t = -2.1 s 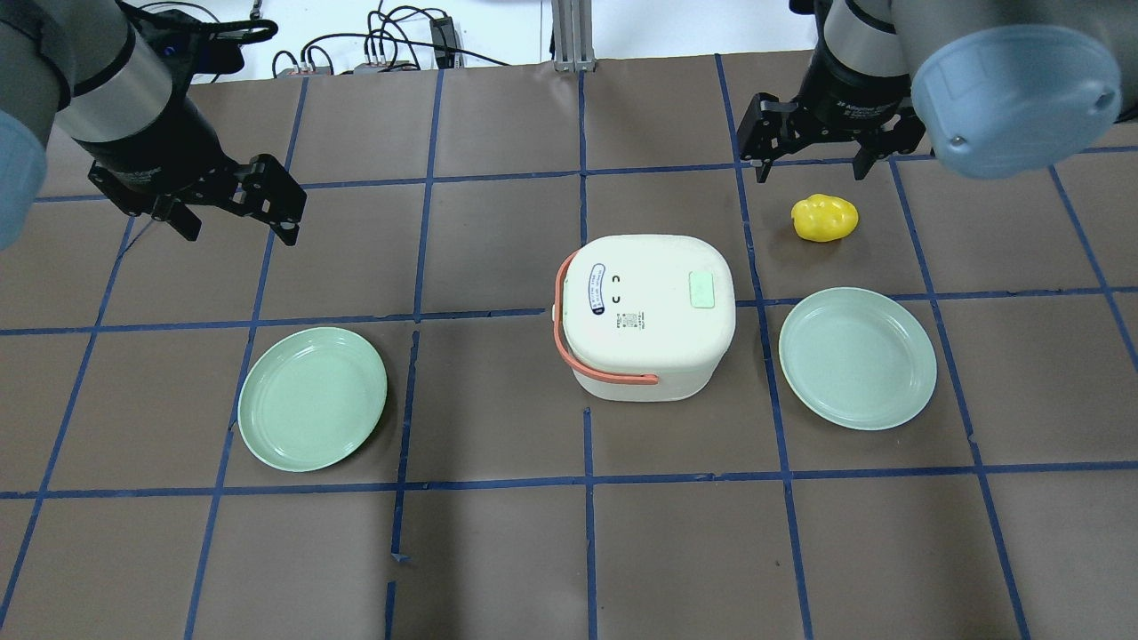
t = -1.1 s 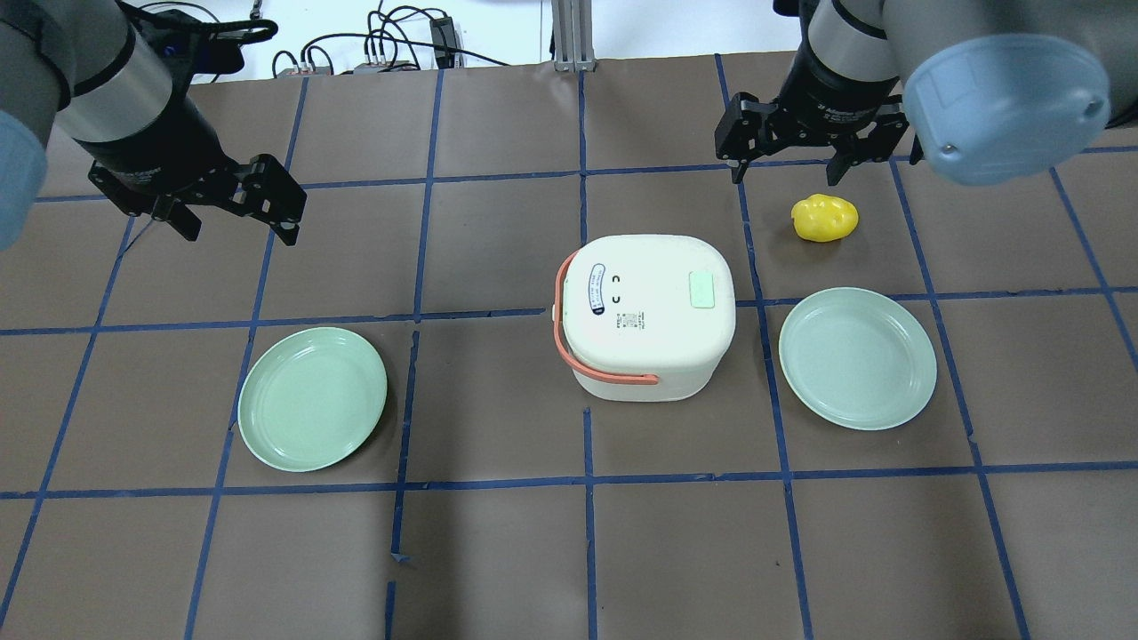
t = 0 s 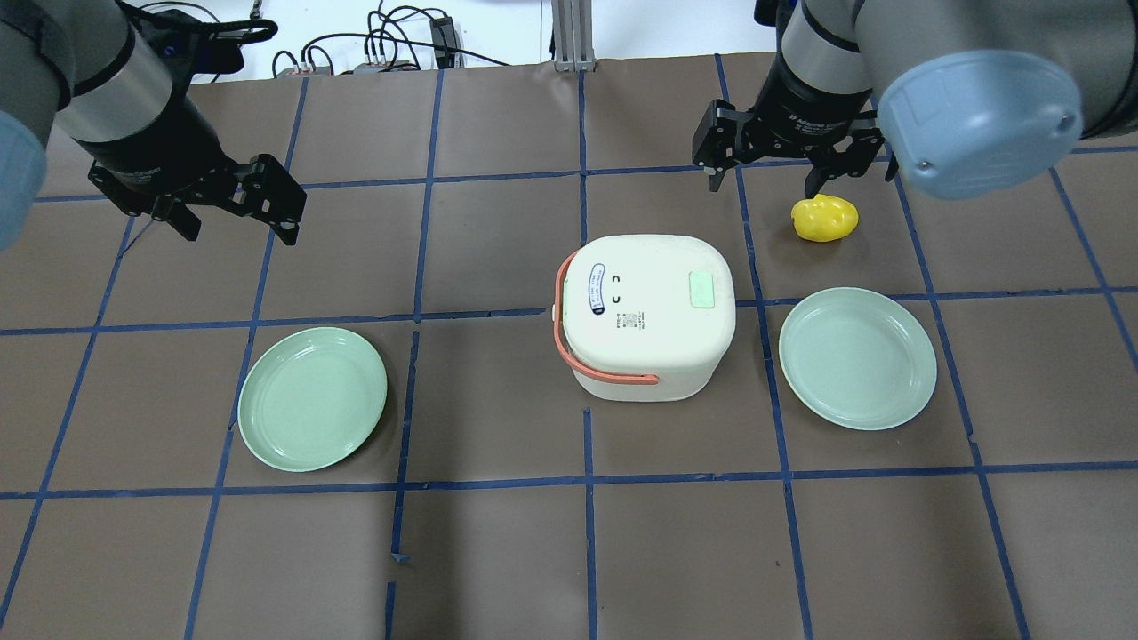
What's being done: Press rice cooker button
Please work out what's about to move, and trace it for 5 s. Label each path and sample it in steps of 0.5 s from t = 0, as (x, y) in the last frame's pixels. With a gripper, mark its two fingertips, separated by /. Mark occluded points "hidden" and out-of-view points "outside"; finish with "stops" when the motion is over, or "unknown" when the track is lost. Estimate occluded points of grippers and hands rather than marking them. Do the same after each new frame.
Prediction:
robot's right gripper: (720, 182)/(806, 192) (711, 220)/(794, 233) (726, 268)/(758, 275) (723, 264)/(738, 267) (711, 254)/(724, 257) (708, 265)/(721, 267) (710, 275)/(715, 276) (710, 275)/(714, 276) (709, 247)/(742, 254) (684, 233)/(758, 250) (701, 210)/(779, 222)

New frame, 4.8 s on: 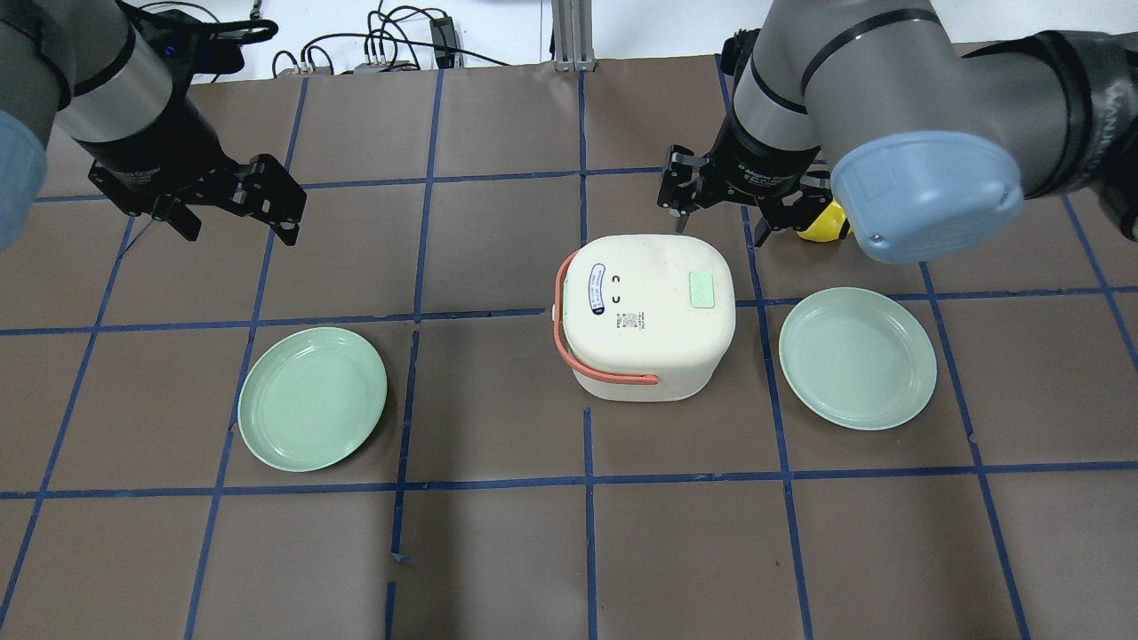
robot's right gripper: (687, 223)/(755, 237) (726, 197)/(811, 207) (733, 188)/(819, 197) (731, 189)/(816, 198) (727, 198)/(811, 208) (690, 204)/(758, 216) (692, 240)/(703, 242) (689, 265)/(694, 266) (696, 286)/(699, 287) (711, 289)/(713, 289) (709, 290)/(711, 290)

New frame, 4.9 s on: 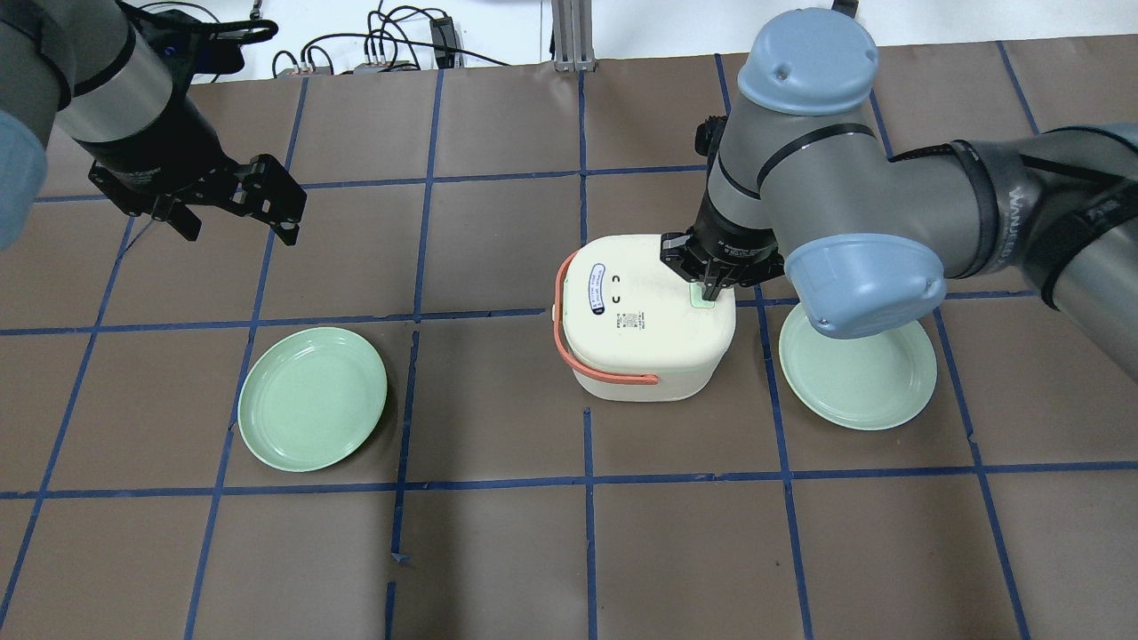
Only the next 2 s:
white rice cooker lid: (649, 302) (649, 302) (649, 302) (645, 284) (598, 264)
robot's right gripper: (709, 290)/(711, 291) (702, 293)/(705, 293) (702, 295)/(704, 295) (703, 242)/(720, 245) (734, 174)/(813, 183)

